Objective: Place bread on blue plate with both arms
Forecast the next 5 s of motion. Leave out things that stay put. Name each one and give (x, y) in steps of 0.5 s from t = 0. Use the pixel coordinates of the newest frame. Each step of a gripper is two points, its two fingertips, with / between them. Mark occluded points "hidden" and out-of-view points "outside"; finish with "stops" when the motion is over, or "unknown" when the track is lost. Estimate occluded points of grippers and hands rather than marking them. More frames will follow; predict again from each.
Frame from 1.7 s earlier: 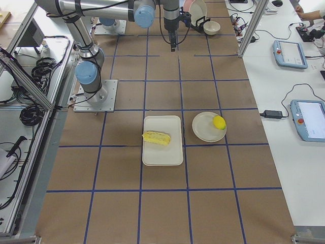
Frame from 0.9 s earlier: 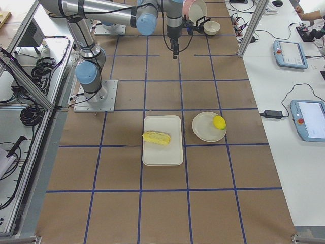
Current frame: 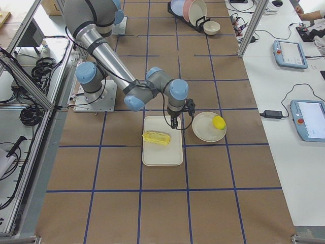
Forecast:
yellow ridged bread: (156, 138) (156, 138) (156, 138) (156, 138) (158, 138) (162, 138) (168, 131) (181, 105) (188, 83) (185, 69) (181, 54)
robot gripper: (174, 129)/(174, 124) (165, 136)/(166, 131) (157, 144)/(158, 138) (156, 148)/(157, 140) (159, 148)/(159, 140) (163, 146)/(163, 139) (170, 137)/(170, 131) (182, 109)/(182, 104) (190, 85)/(190, 81) (186, 70)/(186, 67) (183, 56)/(183, 53)

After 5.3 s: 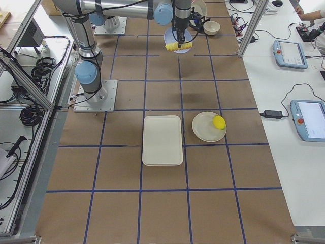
yellow ridged bread: (179, 46) (178, 46) (178, 45) (177, 46) (175, 51) (173, 55) (171, 57) stops
blue plate: (178, 40) (176, 46) (174, 53) (173, 58) stops
robot gripper: (180, 48)/(180, 45) (180, 47)/(180, 44) (179, 47)/(179, 44) (178, 47)/(178, 44) (176, 52)/(176, 49) (176, 55)/(176, 52) (179, 54)/(179, 51) (187, 53)/(187, 50) (183, 49)/(183, 46) (178, 46)/(178, 43) (174, 43)/(174, 40)

